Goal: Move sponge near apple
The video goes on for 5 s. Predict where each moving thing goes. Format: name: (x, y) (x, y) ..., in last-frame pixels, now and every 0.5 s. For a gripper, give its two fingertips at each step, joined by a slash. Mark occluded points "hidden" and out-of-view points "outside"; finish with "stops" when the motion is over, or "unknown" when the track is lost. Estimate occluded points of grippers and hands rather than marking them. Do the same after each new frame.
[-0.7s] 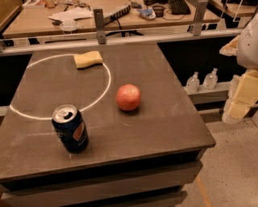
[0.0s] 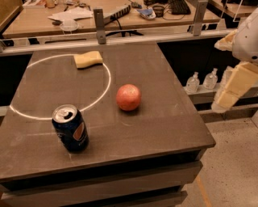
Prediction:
robot gripper: (217, 110)/(216, 45) (197, 86)/(207, 30) (176, 62)/(199, 15) (171, 62)/(195, 17) (154, 65)/(180, 27) (134, 69)/(158, 36) (116, 69)/(137, 40) (99, 69)/(116, 42) (84, 66)/(99, 42) (76, 66)/(91, 44) (84, 71)/(99, 48)

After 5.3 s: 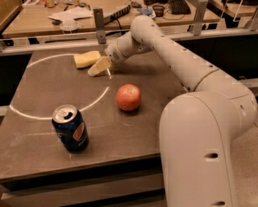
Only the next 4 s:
yellow sponge: (88, 60) (87, 60) (83, 61) (94, 55) (104, 48) (135, 54) (153, 69) (162, 82) (159, 93)
robot gripper: (90, 74)/(105, 51) (92, 71)/(102, 54) (94, 65)/(96, 59) (105, 59)/(108, 52) (117, 53)/(119, 46) (148, 59)/(151, 51) (167, 74)/(170, 65) (176, 87)/(178, 79) (173, 99)/(176, 91)

